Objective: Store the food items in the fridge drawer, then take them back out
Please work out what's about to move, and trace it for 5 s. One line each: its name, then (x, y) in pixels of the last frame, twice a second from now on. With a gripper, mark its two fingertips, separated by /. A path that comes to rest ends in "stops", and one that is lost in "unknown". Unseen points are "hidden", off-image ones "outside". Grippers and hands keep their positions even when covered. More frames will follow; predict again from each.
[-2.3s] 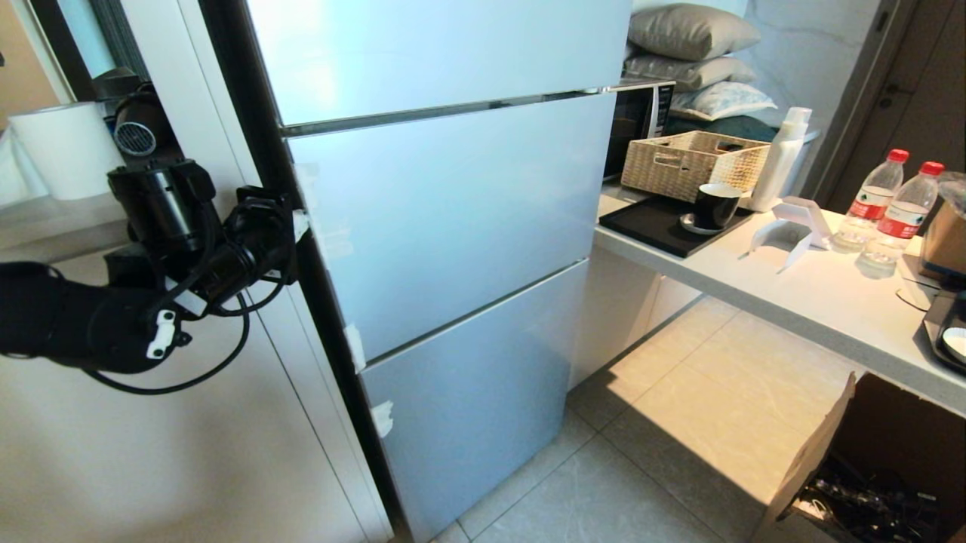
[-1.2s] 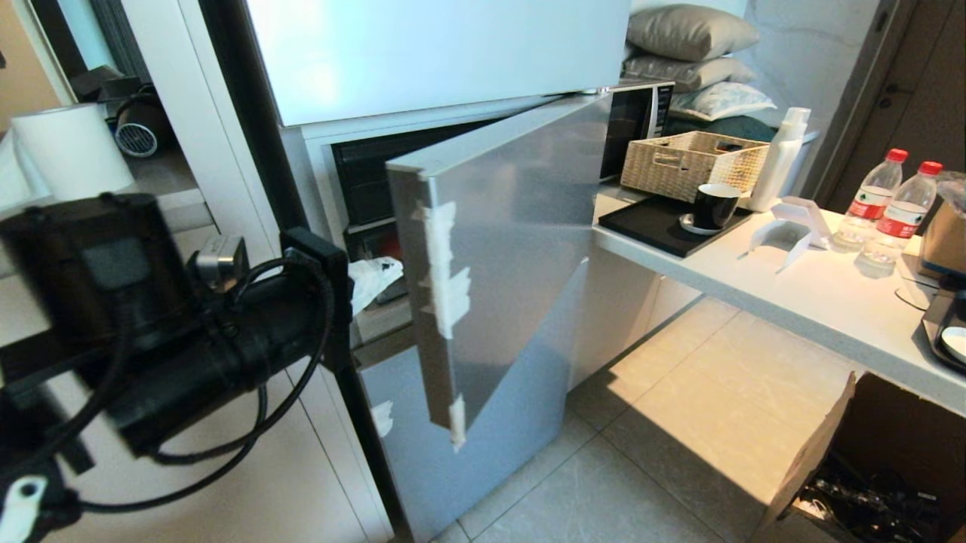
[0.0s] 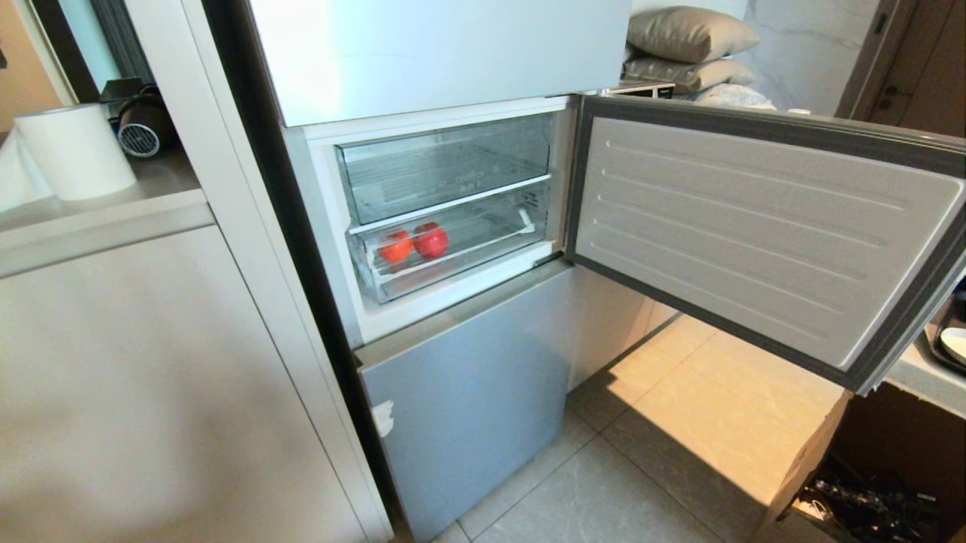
silver fridge door: (762, 234) (782, 248) (801, 263) (823, 276) (869, 277) (913, 278) (913, 278) (913, 278) (915, 272) (915, 260) (915, 253)
clear plastic drawer: (450, 243) (477, 241) (504, 239) (535, 237) (614, 243) (688, 249) stops
red round fruit: (430, 241) (455, 240) (480, 239) (507, 239) (578, 243) (645, 247) stops
small orange pumpkin: (394, 247) (419, 245) (444, 243) (472, 241) (541, 243) (605, 244) stops
robot's right gripper: outside outside outside outside outside outside outside (914, 336)/(916, 337) outside outside (833, 260)/(835, 261)

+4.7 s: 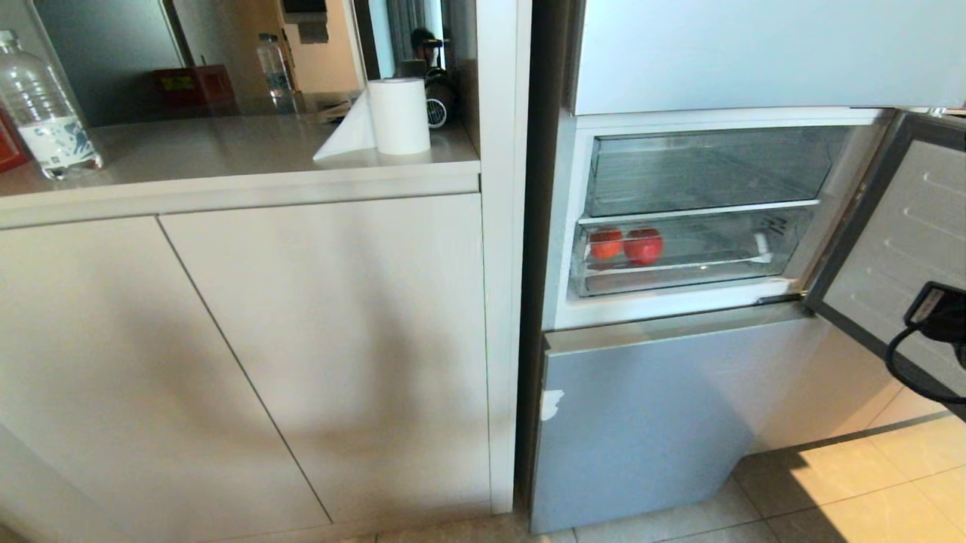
clear plastic drawer: (688, 249) (688, 249) (688, 249) (688, 249) (688, 249) (688, 249) (688, 249) (688, 249) (690, 249) (698, 257) (718, 280)
red round fruit: (645, 247) (645, 247) (645, 247) (645, 247) (645, 247) hidden hidden (645, 247) (645, 245) (656, 252) (691, 284)
small orange pumpkin: (605, 244) (605, 244) (605, 244) (605, 244) (605, 244) (605, 244) (605, 244) (605, 244) (605, 244) (614, 252) (640, 280)
robot's right gripper: (943, 285)/(945, 286) (752, 253)/(754, 253) (636, 271)/(638, 271) (614, 248)/(617, 248) (591, 246)/(626, 246) (577, 247)/(624, 247) (571, 241)/(622, 240) (574, 245)/(609, 244) (582, 240)/(584, 240) (590, 249)/(592, 249) (626, 291)/(638, 290)

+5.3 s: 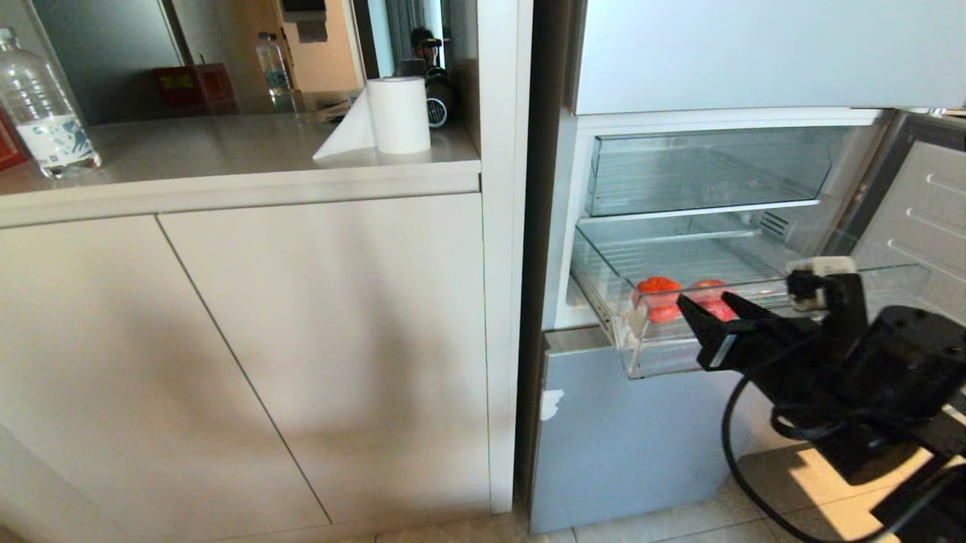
clear plastic drawer: (730, 296) (735, 300) (735, 300) (735, 300) (735, 300) (735, 300) (741, 306) stops
red round fruit: (714, 305) (724, 312) (724, 312) (724, 312) (724, 312) (724, 312) (732, 319) (737, 323) (739, 324) (739, 325) (735, 313)
robot's right gripper: (675, 294)/(717, 291) (773, 238)/(852, 242) (920, 290)/(932, 290) (888, 240)/(891, 240) (740, 220)/(780, 217) (695, 264)/(748, 262) (686, 291)/(745, 289) (683, 296)/(744, 294) (684, 301)/(745, 299) (687, 306)/(744, 303) (699, 303)/(733, 302)

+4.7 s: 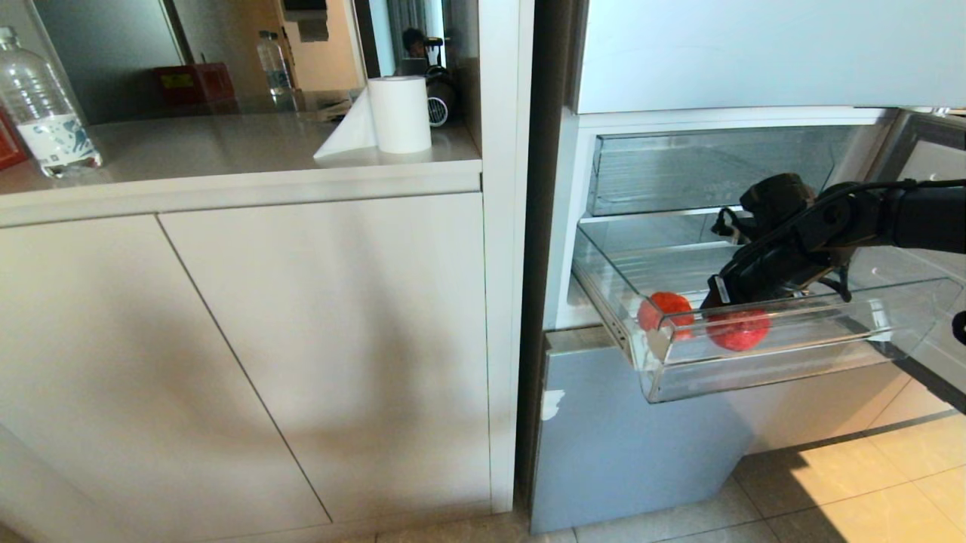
red round fruit: (738, 326) (733, 302) (744, 264) (828, 221) (948, 201) hidden hidden hidden hidden hidden hidden
robot's right gripper: (697, 307)/(735, 305) (697, 285)/(730, 285) (712, 241)/(746, 243) (773, 188)/(815, 192) (953, 150)/outside outside/(878, 73) outside stops

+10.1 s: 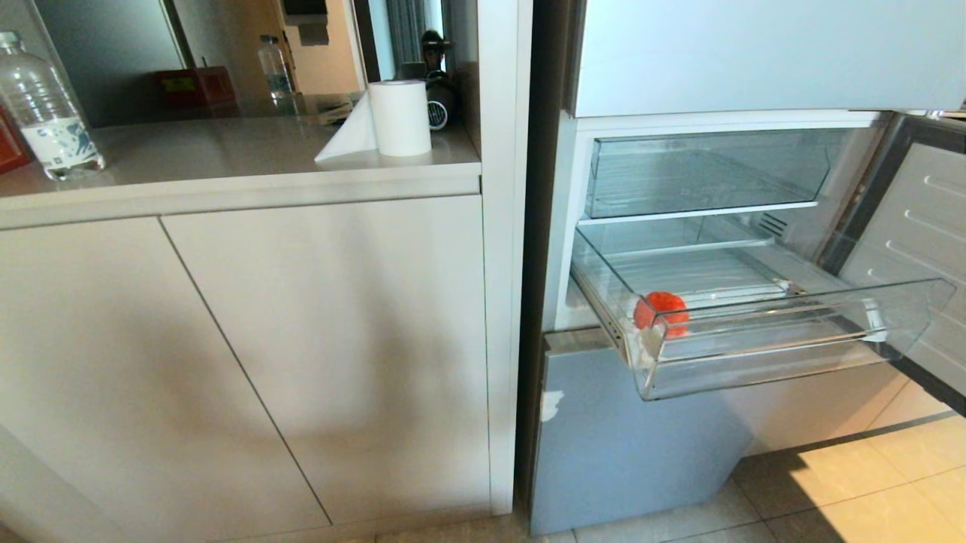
silver fridge door: (915, 253) (935, 280) (943, 290) stops
clear plastic drawer: (744, 311) (774, 343) (785, 356) stops
small orange pumpkin: (661, 314) (681, 347) (688, 360) (688, 360) (688, 360) (688, 360) (688, 360) (690, 362) (687, 354) (724, 319) (845, 265)
robot's right gripper: outside outside outside outside (831, 299)/(888, 306) (707, 307)/(766, 316) (669, 342)/(729, 350) (653, 355)/(713, 364) (657, 351)/(697, 359) (678, 307)/(717, 319) (848, 265)/(894, 281)

